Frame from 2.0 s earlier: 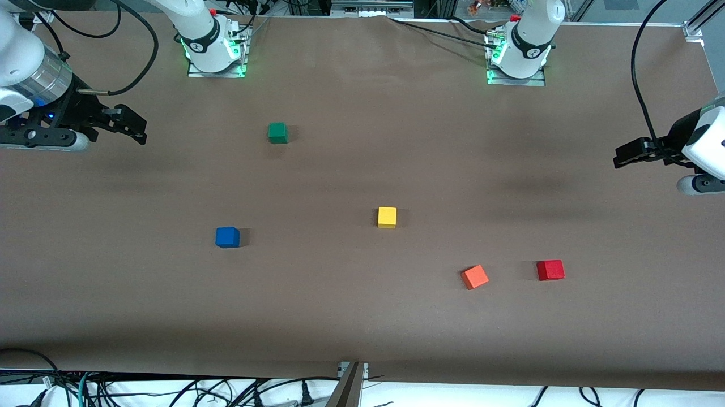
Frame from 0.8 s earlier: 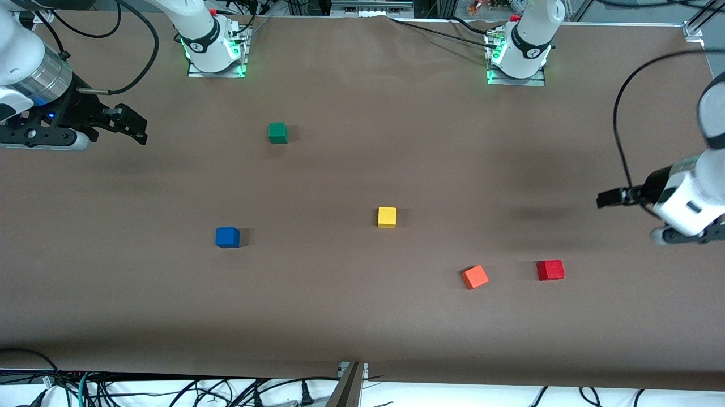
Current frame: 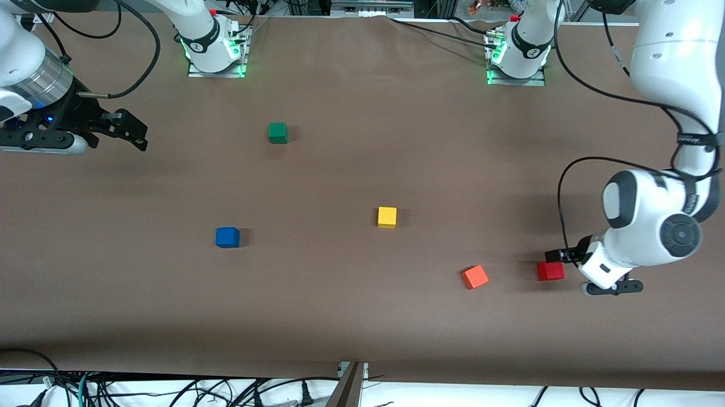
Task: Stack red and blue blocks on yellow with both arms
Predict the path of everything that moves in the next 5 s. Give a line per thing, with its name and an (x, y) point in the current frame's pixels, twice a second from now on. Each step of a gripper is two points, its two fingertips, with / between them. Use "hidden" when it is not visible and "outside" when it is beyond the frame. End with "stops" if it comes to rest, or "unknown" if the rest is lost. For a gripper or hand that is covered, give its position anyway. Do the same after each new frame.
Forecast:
red block: (551, 270) (551, 270) (551, 270) (543, 274) (501, 265) (430, 233) (399, 218) (388, 212) stops
blue block: (228, 237) (228, 237) (228, 237) (228, 237) (228, 237) (228, 237) (226, 238) (224, 240) (227, 243) (239, 240) (262, 233)
robot's left gripper: (548, 260)/(579, 257) (535, 267)/(565, 266) (536, 270)/(563, 269) (542, 280)/(561, 280) (484, 266)/(505, 267) (403, 230)/(423, 231) (378, 212)/(397, 214) (375, 207)/(393, 210) (378, 208)/(395, 211) (376, 210)/(394, 213) (381, 214)/(413, 219)
robot's right gripper: (99, 145)/(143, 148) (121, 161)/(163, 164) (149, 188)/(187, 188) (191, 228)/(222, 229) (202, 233)/(232, 235) (217, 236)/(238, 236) (218, 238)/(235, 238) (214, 238)/(233, 237) (216, 241)/(235, 240) (228, 238)/(247, 237) (249, 231)/(268, 232)

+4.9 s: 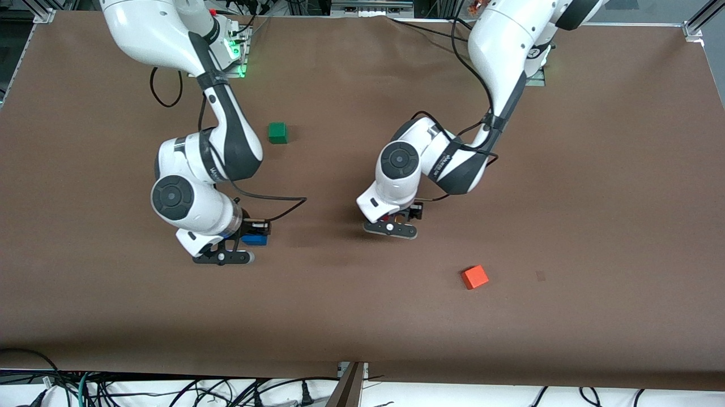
blue block: (255, 235) (293, 224) (364, 197) (378, 199) (386, 201) stops
robot's left gripper: (377, 212)/(407, 217) (441, 237)/(479, 239) (522, 249)/(562, 244) (605, 224)/(650, 220) (624, 209)/(670, 206) (632, 176)/(680, 172) (620, 161)/(667, 158) stops
robot's right gripper: (245, 232)/(264, 233) (282, 220)/(302, 223) (357, 189)/(376, 194) (373, 195)/(391, 199) (376, 197)/(395, 200) (378, 200)/(397, 204) (376, 201)/(400, 205) (368, 202)/(400, 208) (314, 207)/(350, 214) (225, 191)/(262, 197) (155, 142)/(196, 146)

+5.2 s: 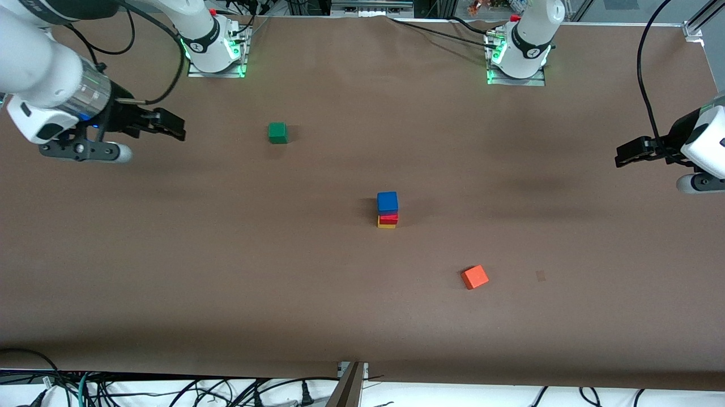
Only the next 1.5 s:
robot's right gripper: (140, 135)/(182, 137) (110, 139)/(152, 139) (101, 140)/(144, 136) (96, 141)/(140, 137)

